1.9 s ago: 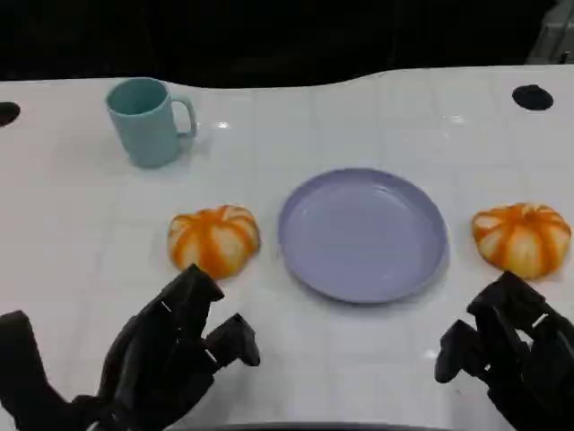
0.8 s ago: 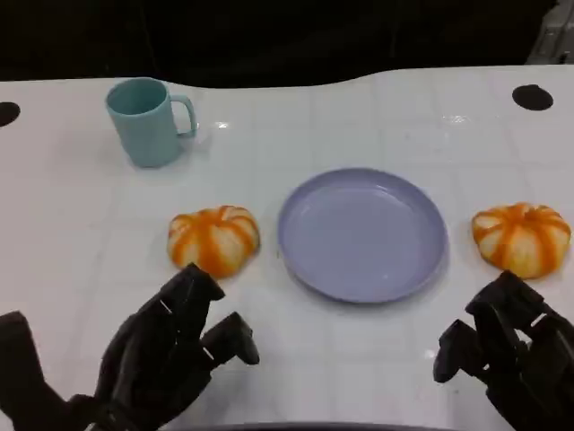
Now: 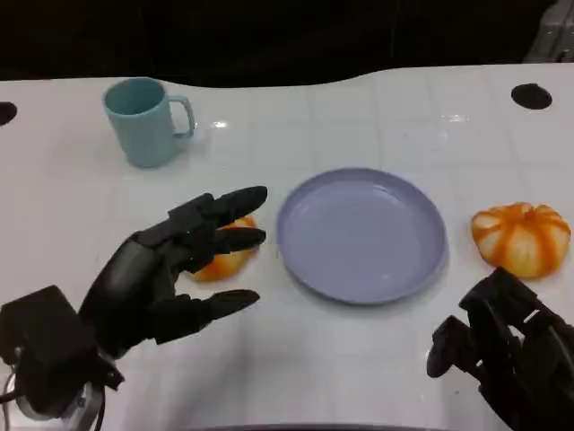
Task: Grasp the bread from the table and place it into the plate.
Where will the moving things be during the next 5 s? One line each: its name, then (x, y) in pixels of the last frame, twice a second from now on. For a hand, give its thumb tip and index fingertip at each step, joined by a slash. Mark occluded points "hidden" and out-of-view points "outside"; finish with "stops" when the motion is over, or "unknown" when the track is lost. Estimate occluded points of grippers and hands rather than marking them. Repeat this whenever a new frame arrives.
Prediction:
orange striped bread roll: (213, 242) (213, 242) (213, 242) (217, 241) (218, 240) (216, 240) (214, 240) (218, 235) (228, 233) (219, 218) (219, 194)
left black robot hand: (257, 296)/(265, 192) (251, 285)/(274, 160) (230, 292)/(267, 177) (229, 285)/(256, 182) (225, 277)/(245, 190) (220, 271)/(236, 200) (217, 269)/(229, 210) (220, 267)/(235, 207) (227, 266)/(248, 207) (224, 252)/(235, 197) (224, 229)/(230, 179)

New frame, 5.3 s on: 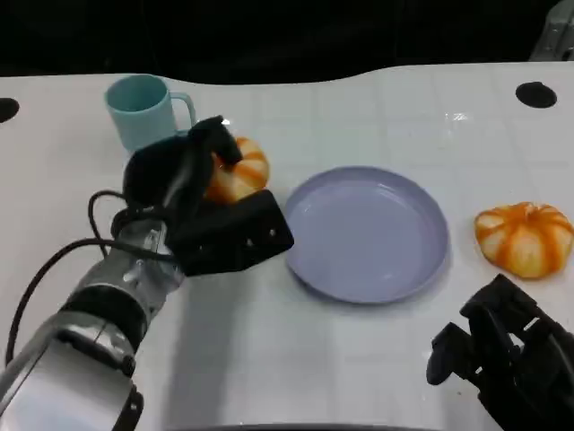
orange striped bread roll: (227, 172) (289, 155) (338, 173) (355, 198) (351, 215) (346, 232) (344, 239) stops
left black robot hand: (229, 207)/(235, 160) (284, 194)/(298, 140) (329, 210)/(349, 156) (349, 228)/(370, 177) (358, 224)/(372, 167) (367, 220)/(375, 157) (355, 189)/(358, 129) (326, 170)/(320, 115) (283, 265)/(255, 200) (265, 332)/(230, 267) (264, 362)/(227, 298)

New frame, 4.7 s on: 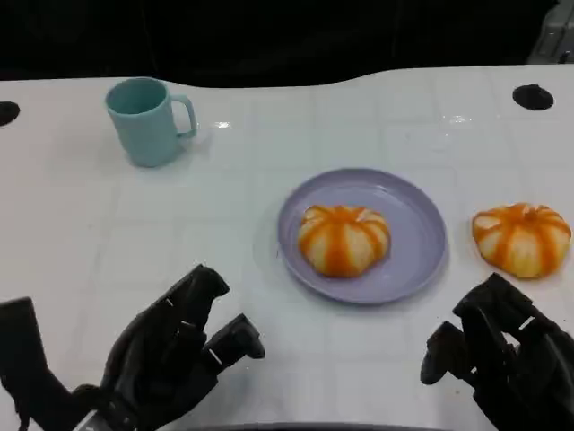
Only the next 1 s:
left black robot hand: (262, 355)/(226, 289) (265, 367)/(227, 304) (265, 364)/(226, 302)

